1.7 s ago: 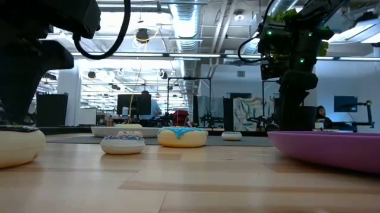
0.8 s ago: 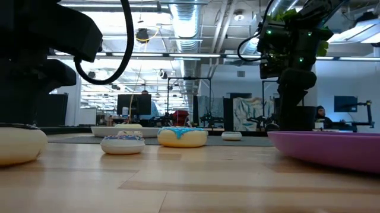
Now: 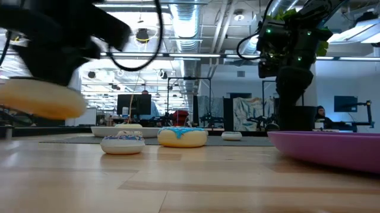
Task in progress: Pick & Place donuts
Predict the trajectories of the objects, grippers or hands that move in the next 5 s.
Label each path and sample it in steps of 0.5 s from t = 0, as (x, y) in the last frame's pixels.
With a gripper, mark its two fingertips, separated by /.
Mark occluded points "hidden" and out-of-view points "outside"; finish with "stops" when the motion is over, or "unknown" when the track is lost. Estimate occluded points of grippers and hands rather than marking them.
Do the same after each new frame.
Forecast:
large chocolate-iced donut: (40, 98) (88, 105) (114, 113) (110, 120) (110, 121) (109, 121) (108, 122) (108, 125) (109, 127) stops
robot's left gripper: (54, 106)/(52, 107) (117, 105)/(117, 106) (112, 118)/(112, 118) (112, 125)/(113, 125) (106, 124)/(107, 126) (105, 125)/(107, 126) (106, 123)/(107, 125) (105, 122)/(108, 126) (107, 113)/(110, 115) (100, 96)/(108, 96) (102, 86)/(112, 78)
robot's right gripper: (280, 117)/(280, 118) (273, 115)/(274, 116) (265, 112)/(268, 114) (260, 110)/(264, 112) (260, 110)/(264, 112) (260, 110)/(264, 112) (260, 110)/(264, 112) (260, 110)/(264, 112) (260, 110)/(264, 112) (258, 109)/(263, 111) (244, 100)/(249, 104)

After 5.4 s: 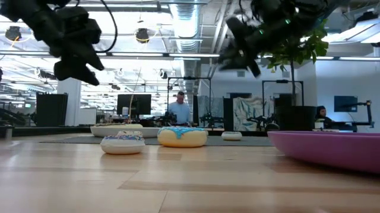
small pale donut: hidden hidden hidden hidden hidden hidden hidden (200, 133) (207, 128) (242, 109) (277, 90)
robot's left gripper: (99, 84)/(103, 70) (92, 67)/(91, 56) (88, 63)/(87, 51) stops
robot's right gripper: (214, 64)/(218, 69) (198, 93)/(205, 94) (188, 118)/(203, 119) (192, 132)/(211, 131) (192, 132)/(209, 132) (194, 132)/(207, 132) (197, 132)/(205, 132) (198, 132)/(206, 133) (198, 127)/(206, 127) (202, 90)/(209, 90) (250, 77)/(257, 78)

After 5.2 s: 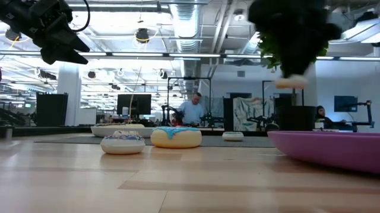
small pale donut: (292, 82) (342, 108) (354, 127) (352, 134) (353, 141) stops
robot's left gripper: (88, 63)/(89, 53) (88, 64)/(89, 53) (87, 65)/(88, 55) (85, 67)/(87, 56) (85, 67)/(87, 56) (85, 67)/(86, 56) (93, 51)/(87, 39) (102, 61)/(95, 52) (130, 73)/(127, 67) (140, 112)/(132, 111) (136, 131)/(126, 135)
robot's right gripper: (288, 80)/(296, 81) (347, 111)/(354, 110) (351, 125)/(358, 122) (353, 125)/(363, 120) (352, 124)/(363, 118) (289, 58)/(292, 64) (231, 73)/(231, 73) (248, 93)/(248, 93) (280, 78)/(280, 78) (294, 76)/(294, 76) (294, 76)/(294, 76)

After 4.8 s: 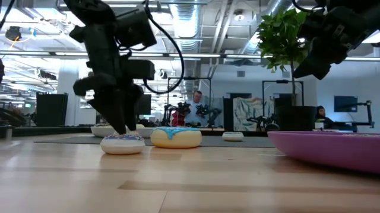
small white drizzled donut: (126, 136) (126, 136) (126, 136) (127, 136) (127, 136) (143, 115) (187, 78) (253, 68) (290, 85) (305, 108) (315, 128)
robot's left gripper: (135, 131)/(124, 134) (136, 130)/(127, 134) (130, 137)/(118, 142) (131, 138)/(121, 143) (130, 139)/(121, 143) (136, 128)/(131, 131) (192, 73)/(191, 73) (253, 71)/(258, 69) (319, 100)/(334, 97) (316, 124)/(336, 121) (304, 129)/(326, 125)
robot's right gripper: (294, 76)/(294, 76) (294, 77)/(294, 77) (293, 77)/(293, 77) (293, 77)/(293, 77) (293, 77)/(293, 77) (293, 77)/(293, 77) (293, 77)/(293, 77) (301, 81)/(301, 81) (306, 82)/(306, 82) stops

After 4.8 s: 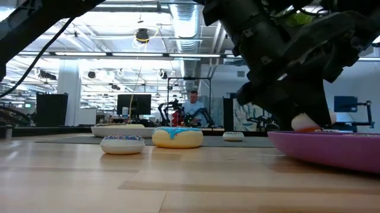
small white drizzled donut: (313, 121) (317, 137) hidden hidden hidden hidden hidden hidden hidden hidden hidden
robot's left gripper: (306, 129)/(328, 125) (301, 130)/(329, 125) (294, 116)/(328, 104) (264, 99)/(283, 93) (235, 96)/(238, 95) (182, 96)/(182, 95) (135, 93)/(134, 91) (111, 87)/(109, 84) (102, 97)/(99, 94) stops
robot's right gripper: (307, 82)/(307, 82) (307, 82)/(307, 82) (307, 82)/(307, 82) (300, 76)/(300, 76) (280, 74)/(280, 74) (258, 77)/(258, 77) (235, 81)/(235, 82) (224, 120)/(233, 121) (225, 132)/(242, 131) (226, 141)/(245, 142) (228, 141)/(244, 141)

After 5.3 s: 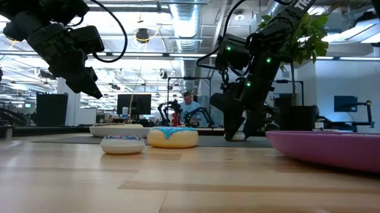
small white donut: (235, 136) (248, 113) (262, 90) (291, 72) (371, 85) hidden hidden hidden hidden hidden hidden
robot's left gripper: (101, 97)/(98, 93) (101, 97)/(98, 93) (104, 97)/(101, 93) (106, 96)/(103, 94) (106, 96)/(104, 93) (106, 96)/(104, 93) (106, 96)/(104, 93) (106, 96)/(104, 93) (106, 96)/(104, 93) (109, 94)/(107, 91) (130, 70)/(128, 68)
robot's right gripper: (229, 141)/(242, 141) (231, 140)/(242, 140) (233, 105)/(244, 110) (283, 69)/(289, 78) outside outside outside outside (329, 77)/(332, 91) (258, 93)/(258, 94) (266, 105)/(266, 105)

